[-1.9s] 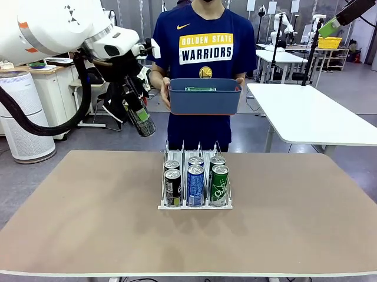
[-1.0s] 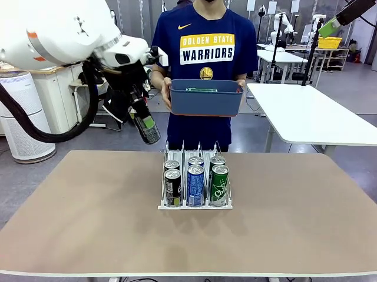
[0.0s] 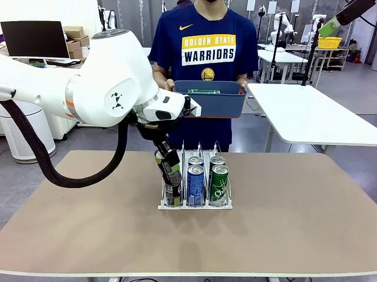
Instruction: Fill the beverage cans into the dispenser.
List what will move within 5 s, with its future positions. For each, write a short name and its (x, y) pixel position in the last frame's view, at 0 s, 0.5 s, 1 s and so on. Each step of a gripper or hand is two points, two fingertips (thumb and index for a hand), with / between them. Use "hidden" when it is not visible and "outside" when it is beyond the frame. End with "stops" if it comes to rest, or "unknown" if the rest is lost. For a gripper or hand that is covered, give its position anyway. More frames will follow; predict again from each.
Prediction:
black beverage can: (168, 167) (169, 167) (172, 167) (174, 179) (172, 183) (169, 187) (168, 184) (169, 179) (170, 177) (171, 181) (172, 185)
black beverage can: (173, 188) (173, 188) (173, 188) (173, 188) (173, 188) (174, 187) (176, 185) (176, 181) (175, 177) stops
black beverage can: (172, 178) (172, 178) (172, 178) (172, 178) (172, 178) (172, 178) (174, 176) (173, 172) (173, 169) stops
robot's left gripper: (175, 168)/(168, 157) (176, 169)/(168, 157) (181, 167)/(172, 156) (182, 181)/(174, 170) (181, 190)/(173, 179) (177, 190)/(169, 180) (175, 184)/(167, 174) (176, 180)/(167, 170) (176, 177)/(168, 168) (178, 183)/(169, 173) (178, 184)/(169, 174)

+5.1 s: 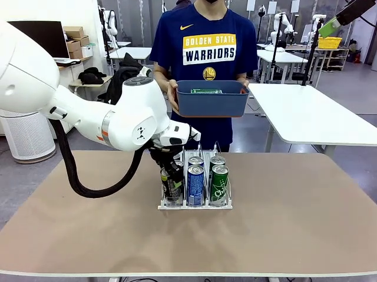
hand on the right: (244, 85)/(247, 100) (243, 84)/(246, 100) (243, 85)/(246, 100) (244, 85)/(246, 100) (244, 85)/(247, 100) (244, 84)/(247, 100) (245, 84)/(247, 100) (245, 84)/(247, 100) (245, 84)/(247, 100) (244, 85)/(247, 100) (215, 85)/(219, 97)
robot's left gripper: (177, 185)/(169, 176) (180, 190)/(168, 177) (183, 178)/(168, 162) (183, 181)/(169, 166) (184, 168)/(170, 154) (142, 116)/(133, 103) (125, 54)/(118, 40) (127, 45)/(115, 31) (125, 40)/(110, 26) (129, 39)/(114, 25) (129, 38)/(114, 23)

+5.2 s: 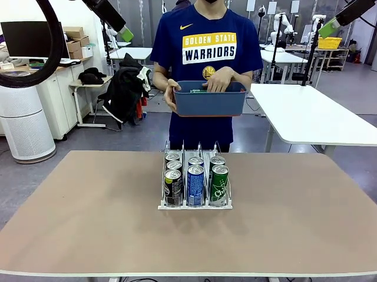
green cider can: (206, 95) (209, 89) (233, 78) (257, 68) (282, 57) (276, 67) (276, 71) stops
blue-gray plastic bin: (210, 99) (209, 99) (200, 99) (192, 99) (184, 99) (184, 100) (190, 99) stops
hand on the left: (181, 89)/(177, 109) (180, 89)/(175, 109) (172, 88)/(166, 107) (164, 88)/(156, 105) (157, 87)/(147, 103) (157, 88)/(147, 105) (163, 88)/(154, 105) (164, 88)/(155, 105) stops
hand on the right: (203, 85)/(208, 96) (208, 82)/(210, 95) (230, 73)/(236, 85) (251, 64)/(262, 76) (273, 55)/(287, 66) (267, 64)/(282, 77) (268, 67)/(282, 81) stops
robot's right gripper: (326, 30)/(320, 35) (326, 30)/(320, 35) (326, 30)/(320, 35) (326, 30)/(320, 35) (326, 30)/(320, 35) (326, 30)/(320, 35) (326, 30)/(320, 36) (320, 41)/(313, 45) (311, 49)/(304, 52) (298, 58)/(291, 61) (288, 65)/(282, 68)

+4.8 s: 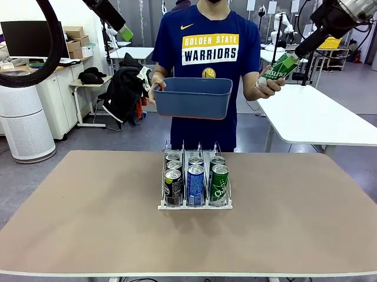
green cider can: (278, 70) (278, 70) (278, 72) (277, 73) (277, 73) (278, 73) (278, 73) (277, 77) stops
blue-gray plastic bin: (193, 98) (193, 98) (194, 99) (193, 99) (194, 98) (195, 98) (193, 98) (188, 98) (187, 103) (191, 98) (200, 94)
hand on the left: (166, 86)/(157, 104) (166, 86)/(157, 104) (167, 87)/(158, 104) (166, 86)/(157, 104) (167, 86)/(158, 103) (168, 85)/(158, 103) (167, 85)/(156, 102) (161, 87)/(151, 104) (158, 92)/(149, 110) (162, 86)/(155, 107) (171, 82)/(165, 102)
hand on the right: (270, 66)/(284, 80) (270, 66)/(285, 80) (270, 68)/(285, 82) (269, 69)/(284, 83) (270, 70)/(284, 83) (271, 69)/(285, 83) (271, 69)/(286, 83) (274, 118)/(300, 96) (282, 127)/(304, 105) (233, 86)/(229, 112) (234, 81)/(235, 105)
robot's right gripper: (292, 62)/(285, 65) (285, 68)/(279, 70) (279, 72)/(277, 73) (279, 73)/(279, 74) (281, 72)/(277, 74) stops

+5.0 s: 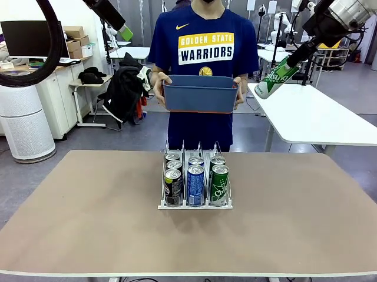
green cider can: (277, 78) (277, 110) (276, 141) (279, 155) (269, 166) (252, 182) (241, 191) (236, 185) (232, 179) (227, 178) (221, 178)
green cider can: (219, 186) (219, 186) (219, 186) (219, 186) (219, 186) (219, 186) (219, 186) (219, 186) (216, 183) (214, 180) (214, 176)
robot's right gripper: (282, 73)/(278, 75) (284, 87)/(278, 86) (280, 136)/(273, 137) (284, 154)/(276, 156) (279, 157)/(271, 159) (258, 176)/(248, 184) (245, 183)/(236, 193) (243, 179)/(234, 187) (237, 170)/(226, 178) (232, 170)/(221, 177) (225, 170)/(214, 177)

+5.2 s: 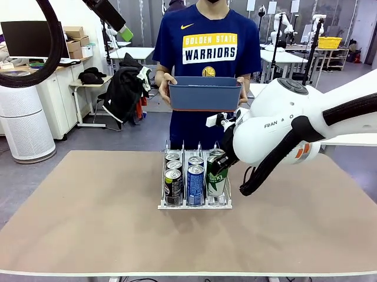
green cider can: (218, 177) (217, 177) (219, 184) stops
robot's right gripper: (223, 168)/(212, 174) (221, 169)/(210, 175) (225, 176)/(214, 182) (225, 175)/(214, 182) (232, 173)/(216, 181) (236, 166)/(219, 175) (236, 166)/(219, 175) (238, 165)/(221, 174) (254, 138)/(242, 146) (261, 93)/(251, 101) (266, 64)/(255, 71)

